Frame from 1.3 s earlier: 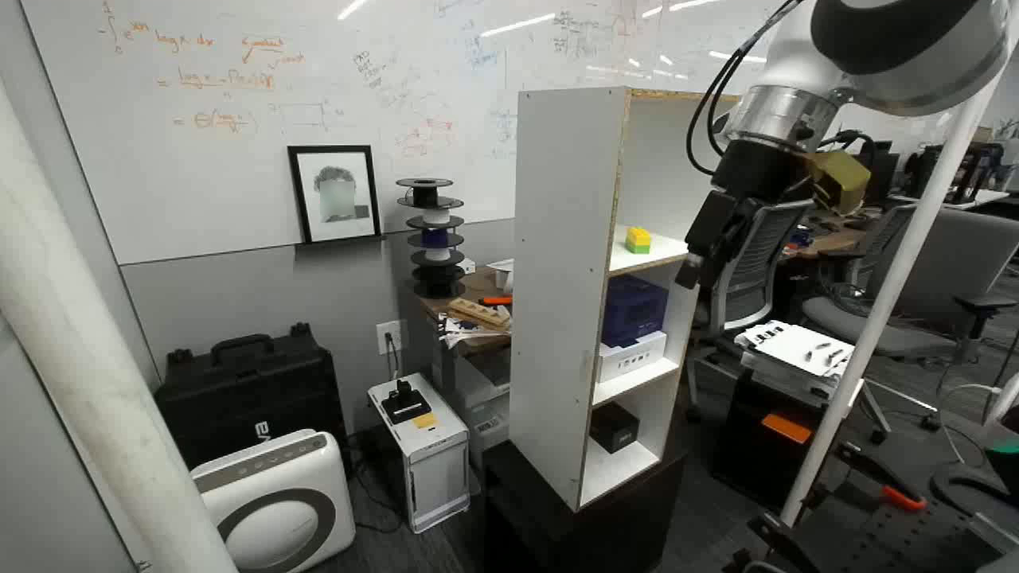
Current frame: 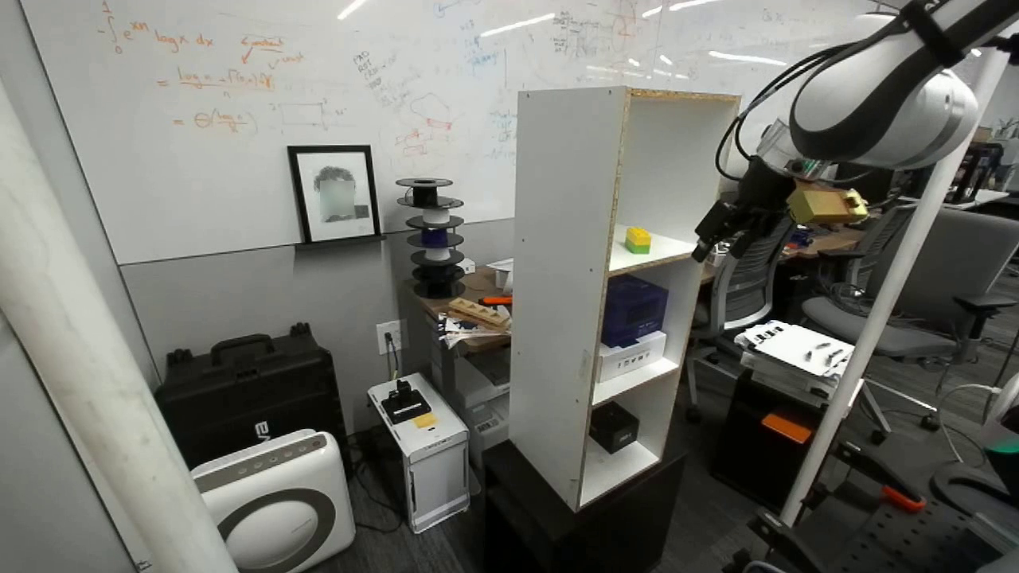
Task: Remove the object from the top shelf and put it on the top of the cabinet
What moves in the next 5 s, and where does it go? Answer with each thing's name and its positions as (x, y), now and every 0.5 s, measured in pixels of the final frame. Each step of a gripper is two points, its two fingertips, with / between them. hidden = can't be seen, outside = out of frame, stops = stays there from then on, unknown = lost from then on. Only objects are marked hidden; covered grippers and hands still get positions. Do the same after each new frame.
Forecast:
yellow and green toy block: (639, 240) (638, 240) (632, 239) (626, 239) (623, 240) (641, 248) (701, 224) (738, 111) (705, 88) (674, 72) (658, 80)
gripper: (731, 257)/(697, 261) (706, 246)/(668, 245) (667, 242)/(630, 237) (642, 238)/(606, 231) (624, 245)/(607, 241) (643, 259)/(628, 256) (711, 239)/(695, 237) (746, 118)/(730, 114) (724, 61)/(709, 55) (674, 86)/(659, 80) (669, 91)/(635, 77)

